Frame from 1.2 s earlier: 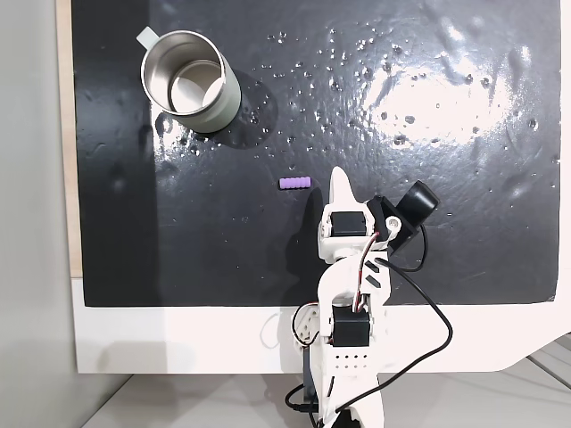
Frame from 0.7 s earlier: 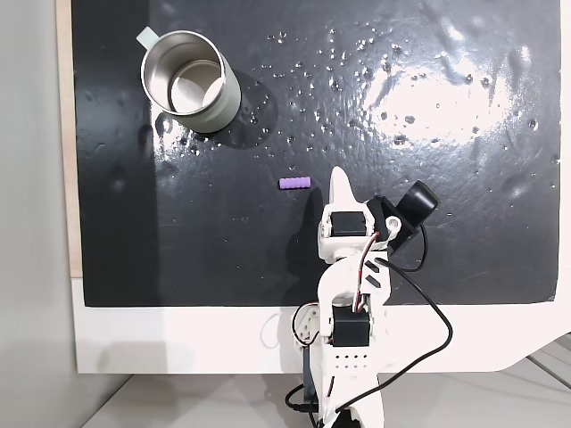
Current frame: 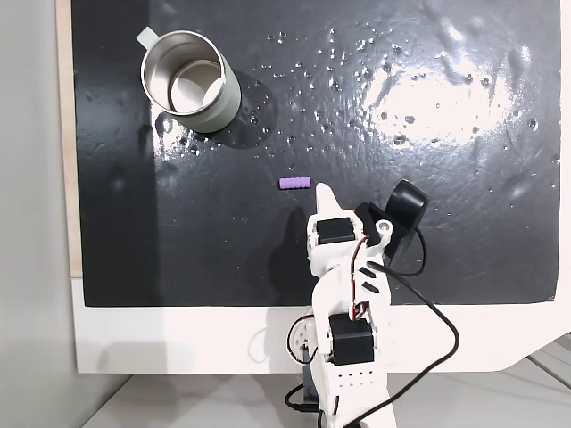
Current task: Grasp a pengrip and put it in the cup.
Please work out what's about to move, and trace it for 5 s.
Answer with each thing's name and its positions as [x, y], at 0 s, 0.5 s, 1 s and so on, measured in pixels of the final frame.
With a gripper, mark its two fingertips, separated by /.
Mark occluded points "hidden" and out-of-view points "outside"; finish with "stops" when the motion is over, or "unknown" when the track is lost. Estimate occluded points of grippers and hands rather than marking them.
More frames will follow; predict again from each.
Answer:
gripper: [329, 188]/[329, 188] [300, 206]/[300, 197] [295, 223]/[305, 174] [304, 207]/[314, 161] [299, 201]/[304, 159] [299, 199]/[300, 162] [298, 193]/[298, 183] [299, 192]/[299, 191] [285, 177]/[285, 176] [268, 155]/[268, 153] [255, 134]/[255, 132]

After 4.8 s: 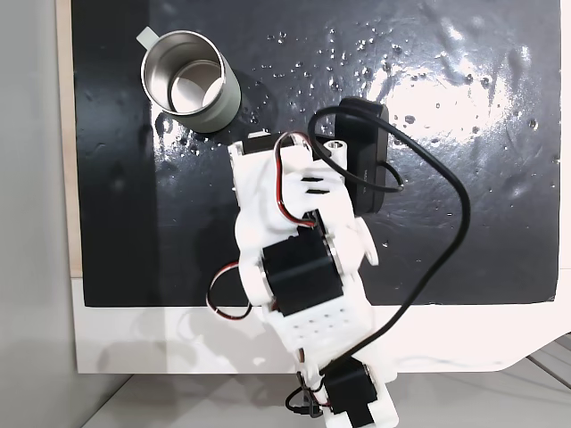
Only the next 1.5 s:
gripper: [262, 151]/[262, 149] [242, 98]/[241, 97] [186, 80]/[186, 78] [170, 90]/[170, 88]

